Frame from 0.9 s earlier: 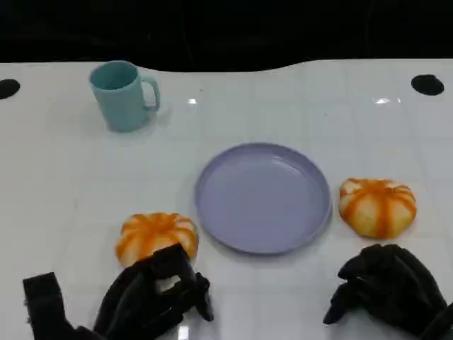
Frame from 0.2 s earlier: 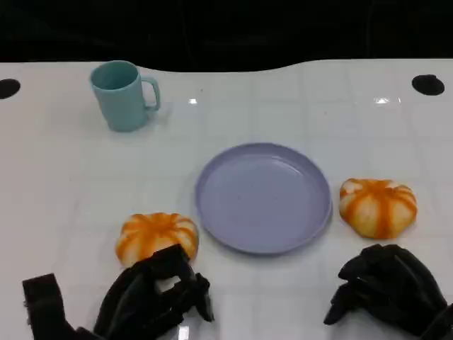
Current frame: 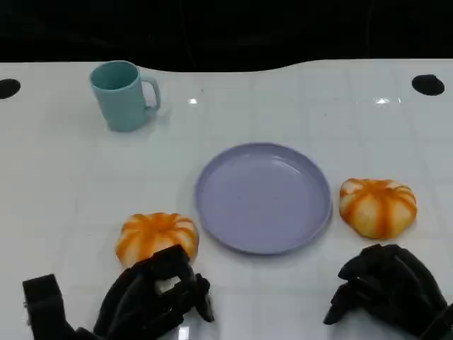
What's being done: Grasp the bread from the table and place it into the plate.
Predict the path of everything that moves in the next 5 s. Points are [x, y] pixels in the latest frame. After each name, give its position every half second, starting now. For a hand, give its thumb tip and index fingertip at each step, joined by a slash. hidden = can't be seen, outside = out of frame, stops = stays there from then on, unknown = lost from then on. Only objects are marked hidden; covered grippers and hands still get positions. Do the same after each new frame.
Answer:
orange-striped ring bread: [157, 241] [157, 241] [157, 241] [152, 239] [151, 239] [151, 237] [151, 234] [153, 228] [151, 223] [145, 219] [144, 192]
left black robot hand: [212, 320]/[207, 286] [207, 315]/[205, 284] [198, 304]/[200, 280] [180, 296]/[197, 248] [182, 298]/[202, 238] [169, 289]/[192, 218] [158, 280]/[181, 205] [159, 270]/[177, 206] [166, 254]/[172, 210] [166, 245]/[165, 207] [165, 208]/[159, 174]

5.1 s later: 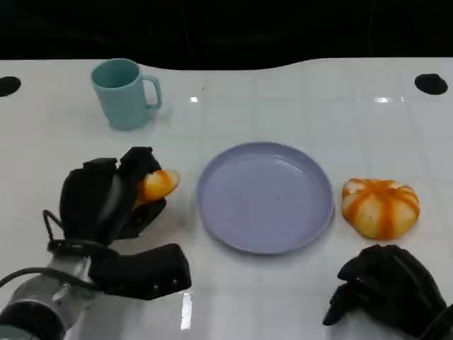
orange-striped ring bread: [144, 188] [193, 175] [232, 170] [245, 178] [251, 203] [244, 208] stops
left black robot hand: [165, 203]/[159, 169] [209, 194]/[207, 154] [248, 195]/[245, 148] [257, 208]/[259, 156] [244, 215]/[262, 147] [244, 203]/[252, 138] [207, 259]/[215, 233] [211, 326]/[209, 307] [219, 339]/[216, 318] [221, 337]/[215, 307] [220, 335]/[214, 306]
right black robot hand: [326, 324]/[339, 276] [322, 326]/[335, 279] [322, 327]/[335, 281] [322, 327]/[334, 280] [322, 327]/[335, 281] [321, 328]/[334, 281] [322, 334]/[335, 287] [320, 338]/[334, 290] [321, 337]/[333, 289] [322, 332]/[334, 284] [323, 329]/[334, 282]

